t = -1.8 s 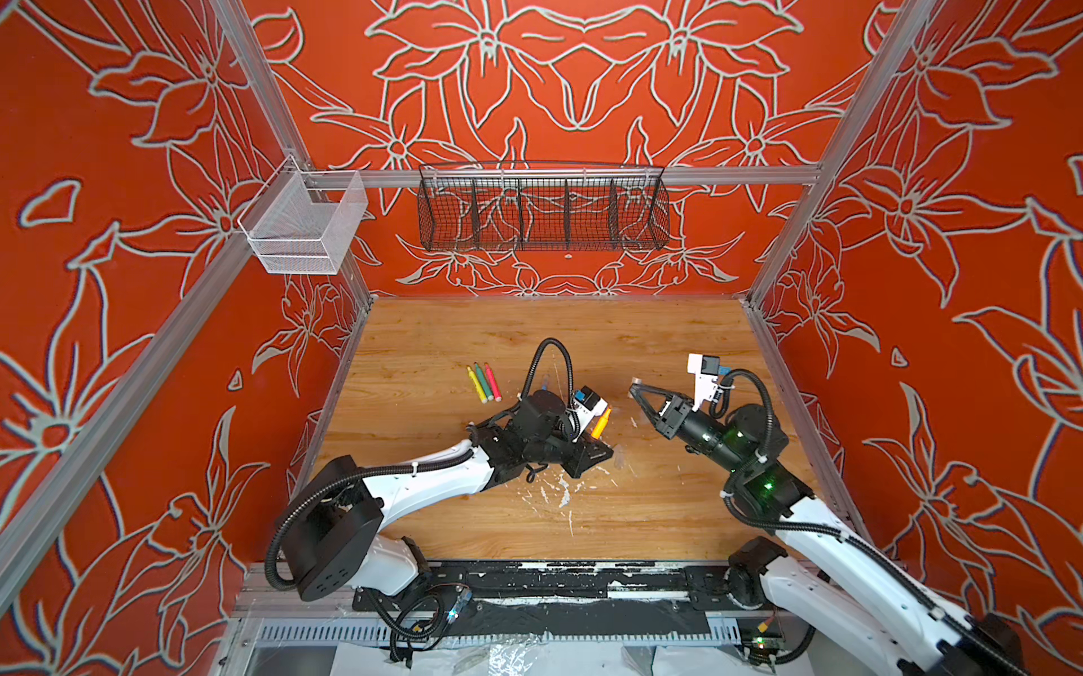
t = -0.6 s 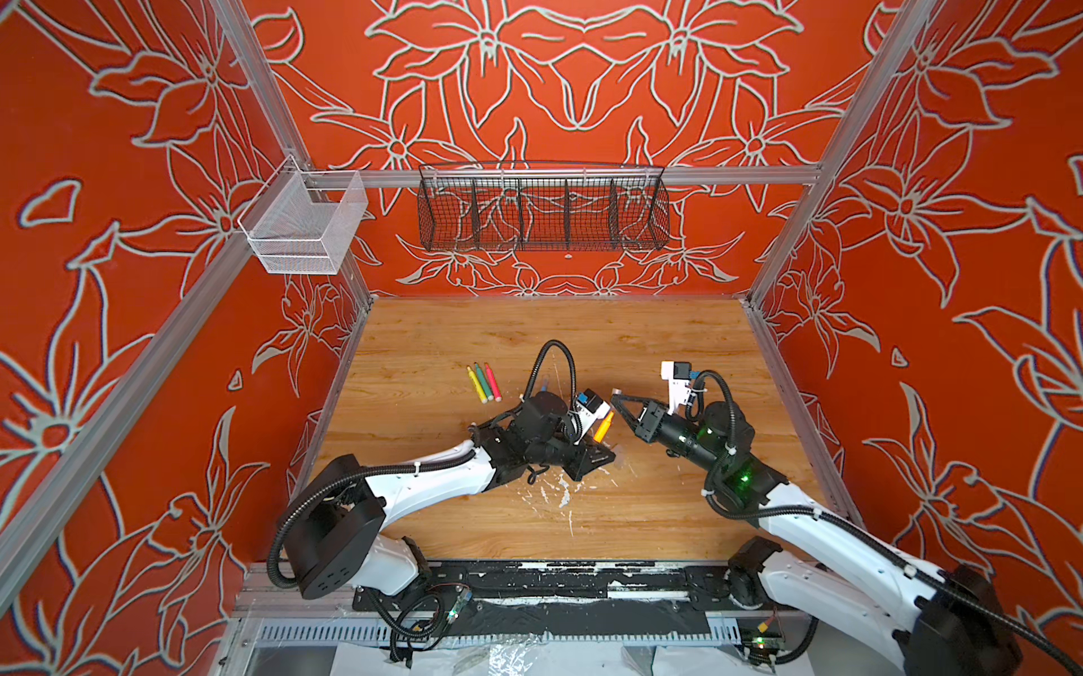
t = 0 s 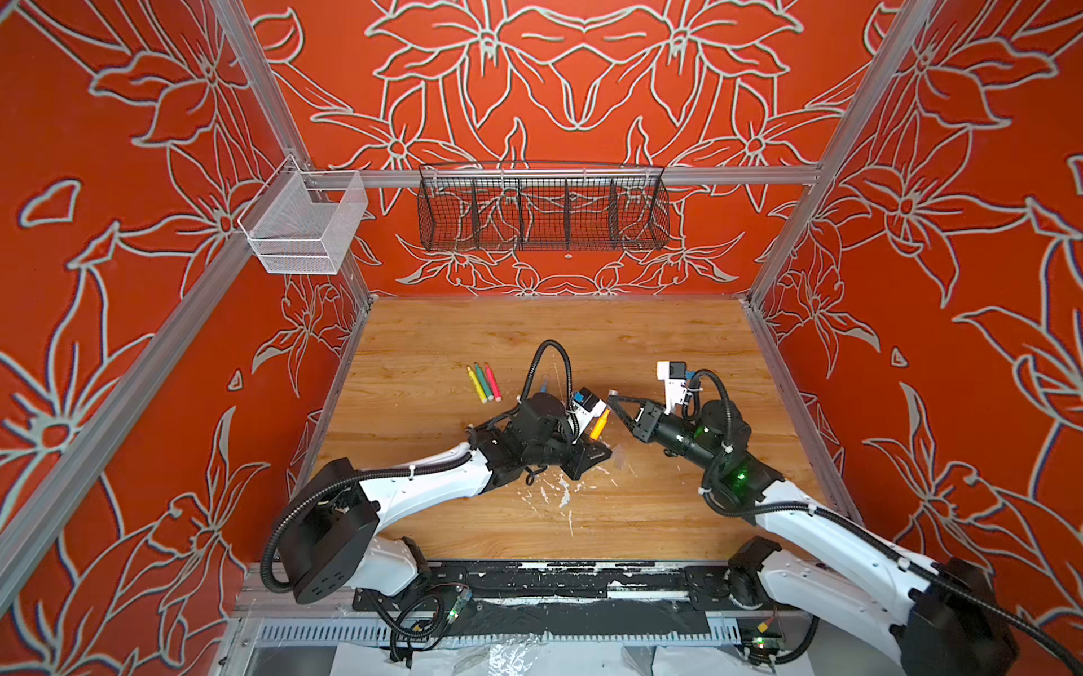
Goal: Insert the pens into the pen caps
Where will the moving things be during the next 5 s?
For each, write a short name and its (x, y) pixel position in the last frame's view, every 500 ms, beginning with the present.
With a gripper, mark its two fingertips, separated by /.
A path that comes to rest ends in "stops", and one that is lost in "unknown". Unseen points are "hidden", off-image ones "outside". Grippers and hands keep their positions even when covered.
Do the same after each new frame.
orange pen: (599, 426) (592, 429) (589, 430) (585, 431) (582, 431) (586, 434) (596, 440) (602, 444) (599, 444) (609, 402) hidden
translucent pen cap: (611, 395) (602, 401) (598, 403) (594, 406) (592, 409) (597, 414) (608, 422) (614, 429) (611, 429) (618, 385) hidden
robot's left gripper: (606, 451)/(609, 454) (601, 452)/(604, 455) (600, 451)/(604, 454) (597, 450)/(600, 452) (589, 447)/(592, 451) (599, 453)/(602, 457) (604, 459)/(607, 463) (609, 463)/(612, 468) (606, 461)/(609, 466) (613, 415)/(617, 419) (612, 397)/(616, 400)
robot's right gripper: (607, 400)/(609, 400) (597, 406)/(599, 406) (592, 408)/(594, 407) (585, 410)/(587, 410) (593, 427)/(602, 419) (607, 427)/(613, 422) (604, 427)/(610, 421) (606, 423)/(609, 420) (602, 422)/(605, 420) (608, 382)/(611, 380) (606, 362)/(608, 361)

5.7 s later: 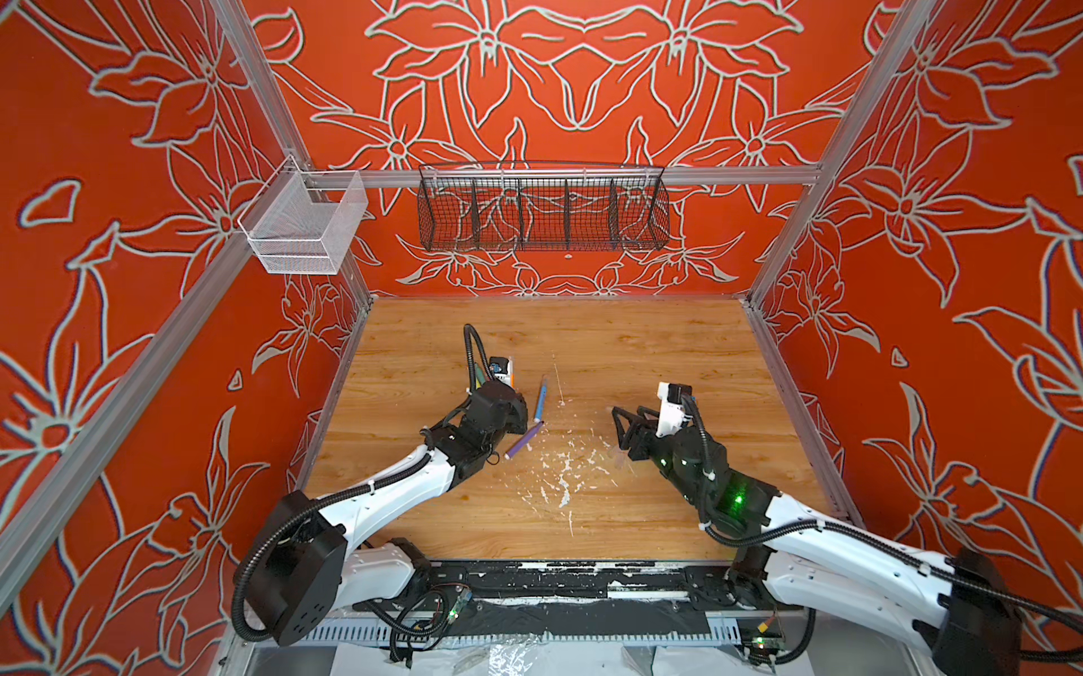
robot's left gripper: (516, 397)/(521, 397) (523, 394)/(527, 394) (524, 406)/(529, 406) (524, 412)/(531, 413) (519, 405)/(534, 406) (495, 440)/(518, 446) (517, 436)/(536, 442) (523, 450)/(540, 457) (525, 443)/(546, 456) (512, 436)/(534, 449) (518, 440)/(535, 447)

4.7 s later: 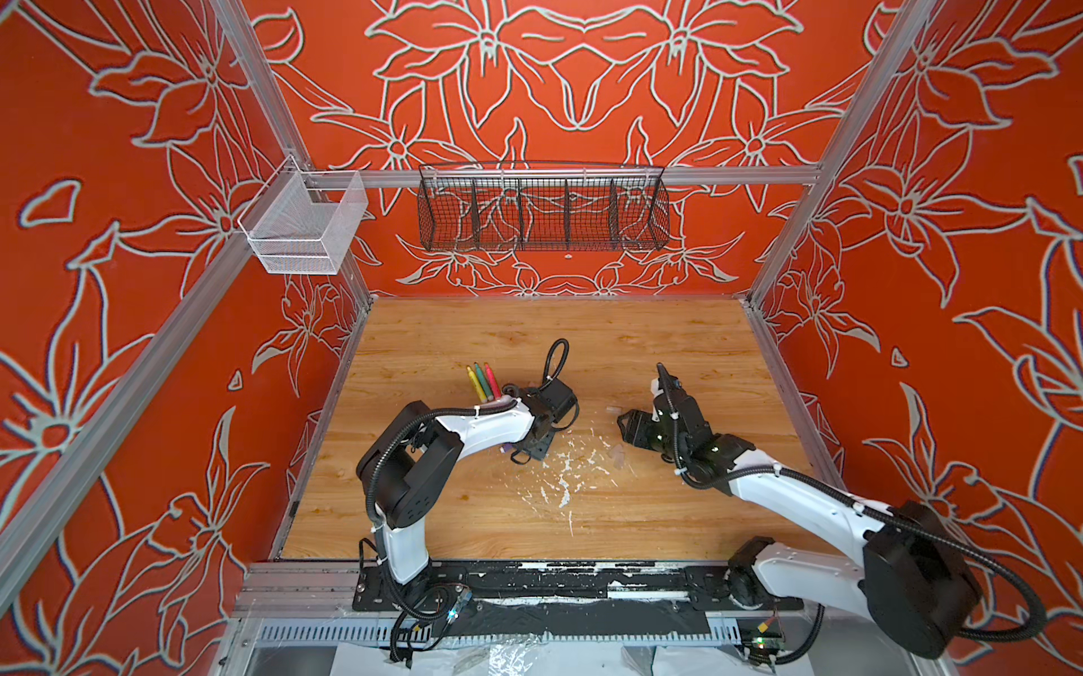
purple pen: (523, 441) (530, 447) (533, 451) (534, 453) (538, 453) hidden (565, 389) (562, 397) (576, 402) (587, 406) (591, 410)
robot's left gripper: (512, 435)/(534, 446) (526, 445)/(538, 450) (530, 448)/(539, 452) (529, 451)/(540, 457) (532, 452)/(539, 456) (537, 456)/(541, 457) (559, 412)/(563, 414) (556, 415)/(560, 417) (569, 420)/(572, 423) (581, 422)/(584, 425) (585, 426)/(588, 429)
robot's right gripper: (619, 418)/(641, 424) (620, 417)/(642, 423) (621, 418)/(643, 424) (621, 420)/(643, 426) (621, 420)/(642, 426) (622, 415)/(643, 421) (628, 401)/(648, 409) (625, 389)/(646, 394) (621, 390)/(642, 391) (613, 395)/(627, 392) (606, 397)/(618, 394)

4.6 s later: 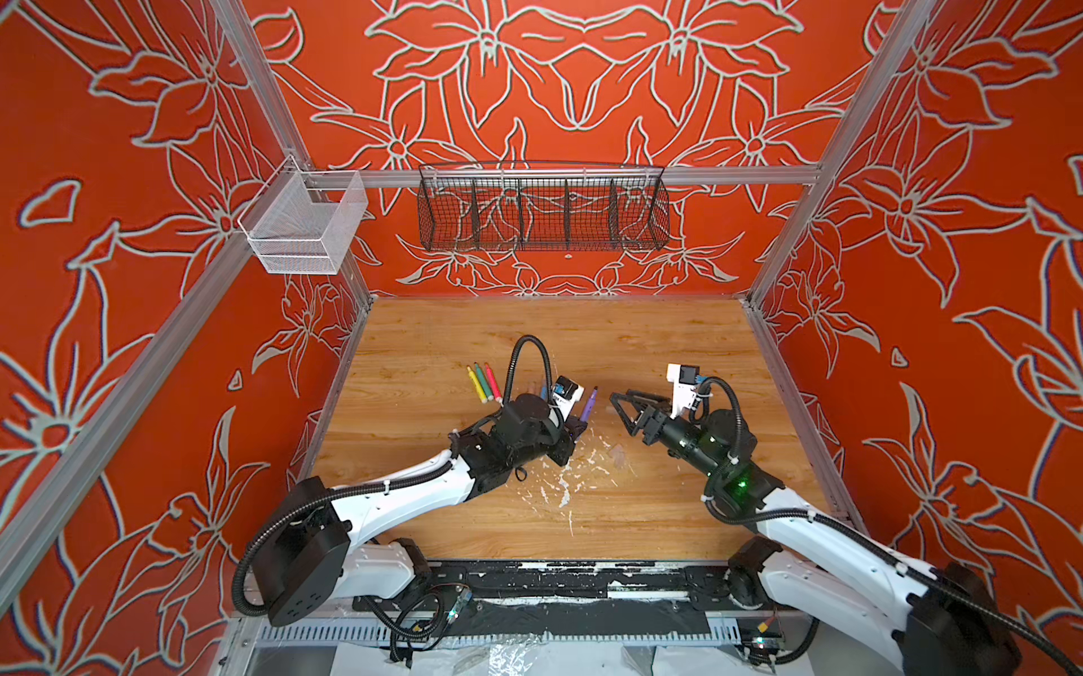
purple pen: (587, 406) (592, 411) (596, 416) (595, 423) (589, 421) (573, 405) (566, 398) stops
robot's left gripper: (581, 423)/(585, 425) (586, 428)/(589, 430) (591, 431)/(594, 434) (590, 429)/(601, 441) (594, 436)/(597, 439) (576, 422)/(580, 425) (564, 410)/(569, 412) stops
robot's right gripper: (612, 396)/(626, 392) (603, 399)/(614, 396) (590, 404)/(596, 402) (584, 407)/(586, 406) (576, 412)/(578, 411) (591, 386)/(610, 389) (626, 410)/(649, 415) (616, 424)/(638, 426) (608, 427)/(628, 428) (607, 429)/(626, 430) (639, 408)/(662, 411)

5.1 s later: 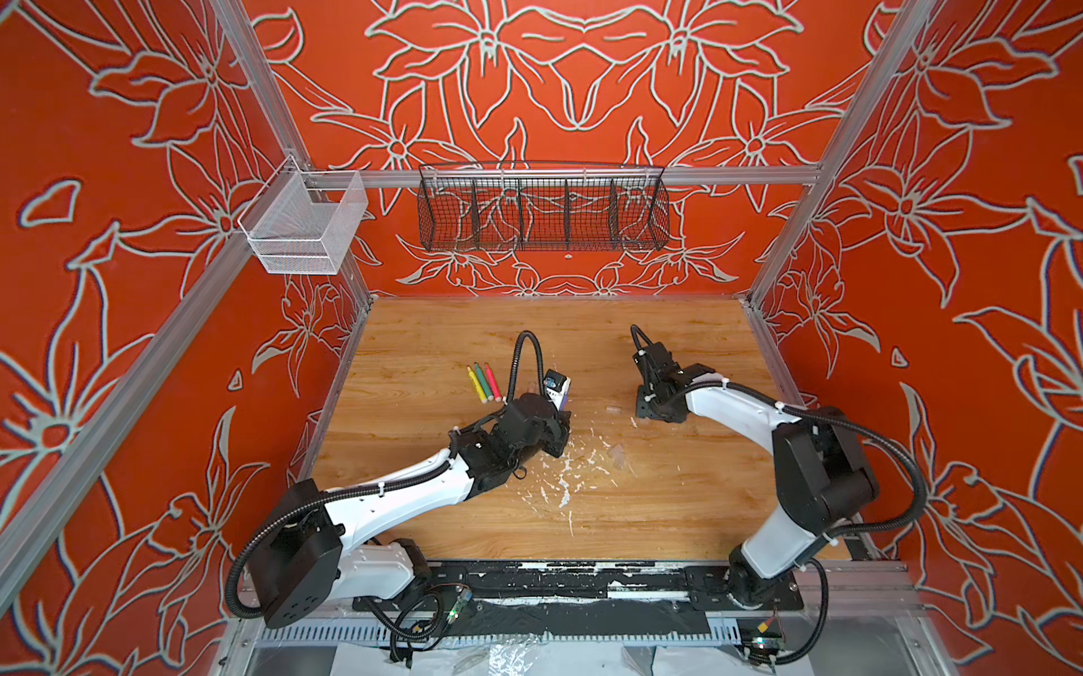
robot's right gripper: (642, 407)/(664, 410) (641, 412)/(660, 415) (649, 404)/(668, 409) (641, 407)/(658, 413) (629, 411)/(653, 415) (630, 422)/(654, 425) (642, 436)/(662, 439) (637, 431)/(658, 436) (634, 423)/(650, 426) stops

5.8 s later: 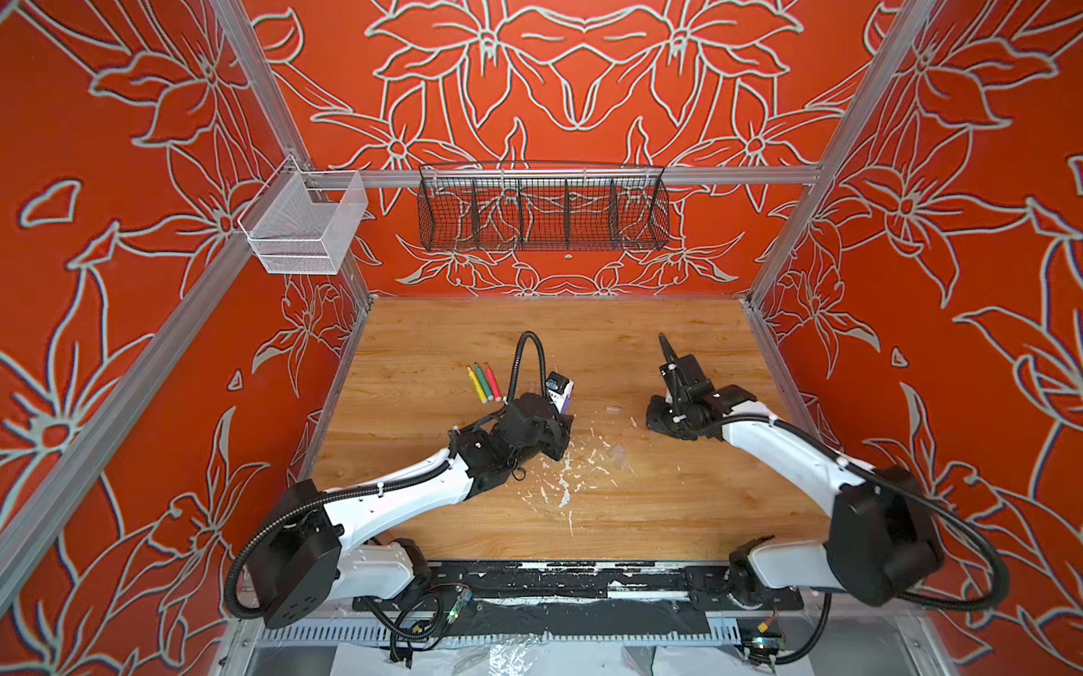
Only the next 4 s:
purple pen: (565, 399) (579, 407) (592, 415) stops
robot's left gripper: (565, 415)/(570, 418) (589, 433)/(593, 436) (604, 442)/(607, 445) (602, 436)/(605, 439) stops
robot's right gripper: (651, 421)/(656, 422) (658, 383)/(661, 385) (633, 378)/(635, 379) (616, 384)/(618, 385) (606, 388)/(607, 388) (610, 385)/(612, 386) stops

